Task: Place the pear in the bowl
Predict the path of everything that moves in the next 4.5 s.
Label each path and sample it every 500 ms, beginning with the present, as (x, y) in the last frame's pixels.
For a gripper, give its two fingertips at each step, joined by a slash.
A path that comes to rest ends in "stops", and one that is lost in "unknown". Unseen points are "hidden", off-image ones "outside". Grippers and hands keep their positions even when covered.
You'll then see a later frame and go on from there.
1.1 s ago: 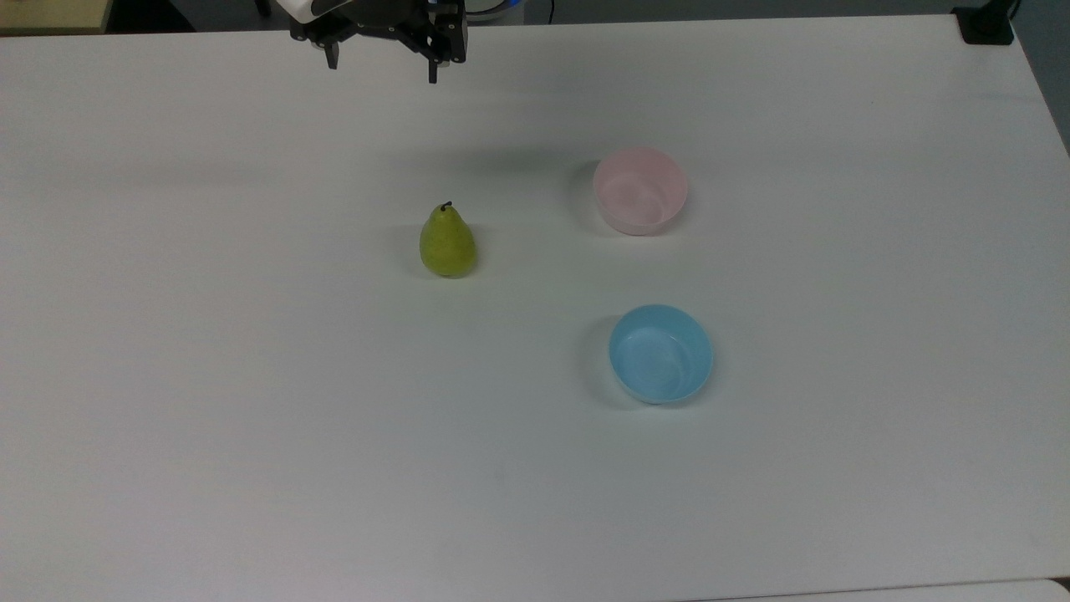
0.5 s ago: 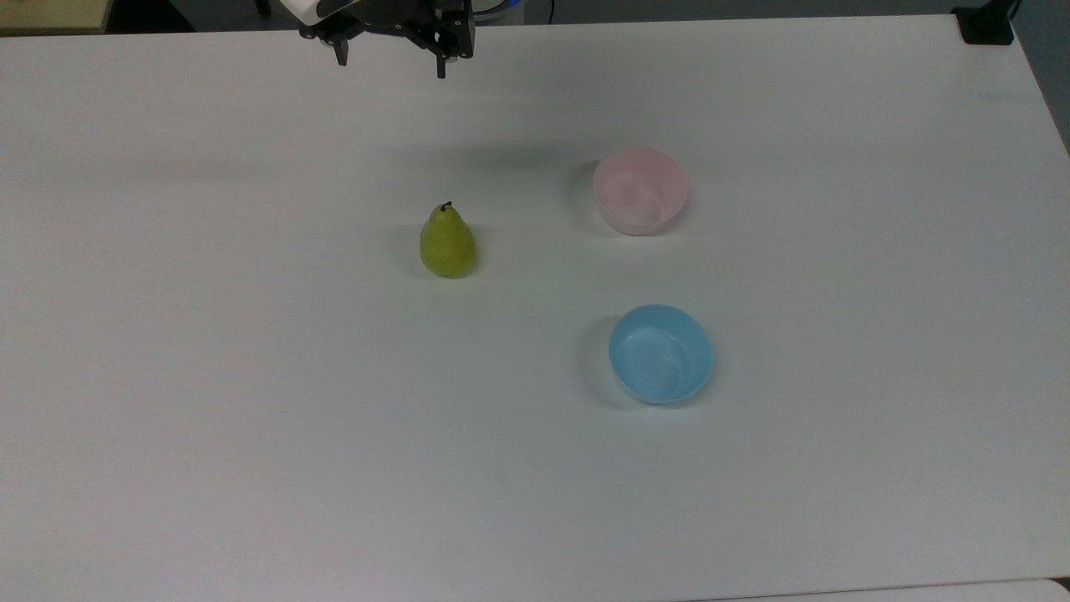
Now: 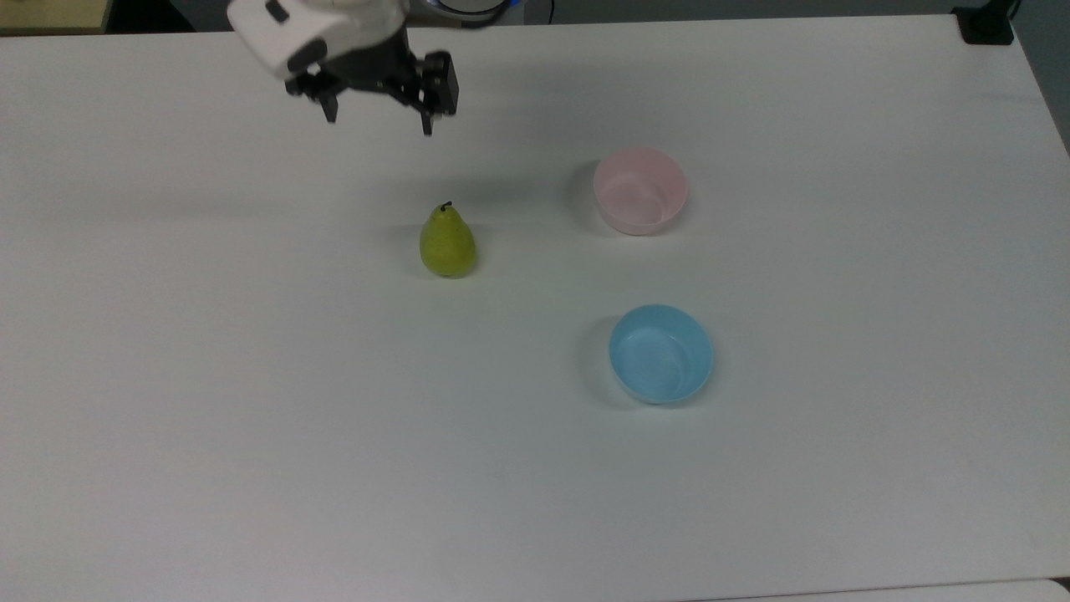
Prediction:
green pear: (448, 242) (448, 242) (448, 242) (447, 241) (443, 231) (501, 179) (606, 155) (642, 167) (638, 192) (637, 199)
gripper: (341, 116)/(427, 128) (387, 204)/(465, 210) (423, 229)/(495, 230) (417, 241)/(473, 242) (412, 234)/(466, 236) (448, 176)/(507, 177) (593, 155)/(648, 149) (625, 173)/(672, 167) (607, 192)/(671, 186) (586, 176)/(659, 175)

